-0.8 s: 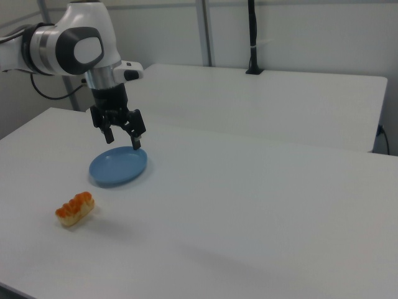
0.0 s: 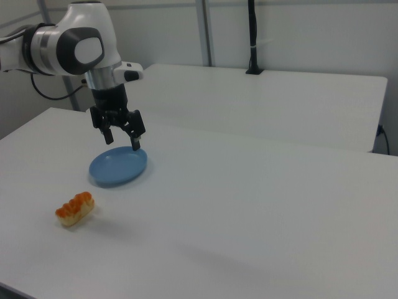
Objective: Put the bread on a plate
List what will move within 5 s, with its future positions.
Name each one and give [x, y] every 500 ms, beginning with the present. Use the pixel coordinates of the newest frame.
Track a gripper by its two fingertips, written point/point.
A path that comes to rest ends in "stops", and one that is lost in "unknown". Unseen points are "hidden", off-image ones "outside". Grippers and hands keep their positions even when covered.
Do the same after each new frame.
orange-topped bread roll: [75, 209] [75, 209] [75, 209] [75, 208] [78, 204] [98, 184] [118, 164] [122, 161] [126, 161] stops
gripper: [138, 149]/[113, 144] [109, 154]/[84, 150] [92, 177]/[69, 173] [88, 205]/[68, 201] [86, 202]/[79, 201] [102, 159]/[98, 158] [126, 160]/[121, 159] [132, 154]/[116, 149] [130, 135]/[112, 130] [142, 125]/[118, 121] [148, 133]/[122, 129]

